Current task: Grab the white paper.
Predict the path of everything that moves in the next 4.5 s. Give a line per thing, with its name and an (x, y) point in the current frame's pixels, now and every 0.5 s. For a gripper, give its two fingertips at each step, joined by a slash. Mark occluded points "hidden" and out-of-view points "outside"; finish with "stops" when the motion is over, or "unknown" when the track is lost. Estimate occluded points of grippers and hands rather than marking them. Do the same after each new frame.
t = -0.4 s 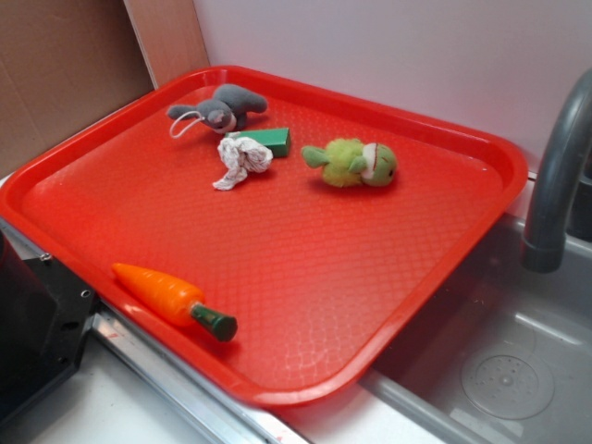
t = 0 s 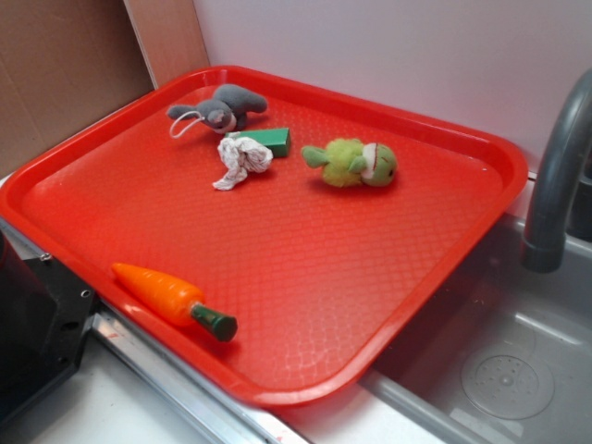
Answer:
crumpled white paper: (242, 160) (242, 160) (242, 160) (242, 161) (242, 162) (239, 161) (223, 153) (187, 134) (151, 114) (123, 99)
robot's right gripper: outside (4, 3)/outside (84, 55)/(158, 25) (172, 104)/(239, 80) (216, 161)/(279, 145) (235, 165)/(282, 155) (244, 153)/(275, 153) (207, 97)/(237, 106) (124, 60)/(157, 67) (105, 56)/(170, 69)

